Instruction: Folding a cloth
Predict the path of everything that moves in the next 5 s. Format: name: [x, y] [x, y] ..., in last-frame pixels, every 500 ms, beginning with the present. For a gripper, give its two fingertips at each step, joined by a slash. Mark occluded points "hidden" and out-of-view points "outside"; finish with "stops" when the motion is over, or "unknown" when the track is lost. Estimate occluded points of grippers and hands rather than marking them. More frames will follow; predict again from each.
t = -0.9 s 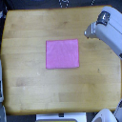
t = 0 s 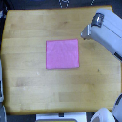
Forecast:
robot gripper: [84, 39]/[96, 40] [80, 42]/[91, 43] [76, 45]/[86, 45] [73, 47]/[83, 47] [72, 49]/[81, 49] [74, 51]/[81, 51] [74, 52]/[80, 51] [75, 51]/[78, 51] [76, 51]/[77, 51] [75, 50]/[77, 50] [73, 45]/[74, 45]

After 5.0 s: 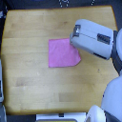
pink cloth: [63, 53] [61, 53] [59, 53] [56, 53] [54, 52] [54, 52] [54, 52] [54, 51] stops
robot gripper: [73, 45]/[74, 45] [66, 46]/[67, 45] [59, 48]/[60, 48] [53, 47]/[54, 47] [48, 43]/[49, 43] [48, 43]/[50, 43] [47, 43]/[51, 43] [44, 40]/[52, 41] [42, 36]/[52, 38] [44, 33]/[55, 34] [48, 27]/[60, 28]

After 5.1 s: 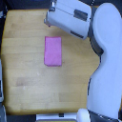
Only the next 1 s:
robot gripper: [49, 26]/[61, 27] [62, 24]/[73, 25] [73, 26]/[84, 27]

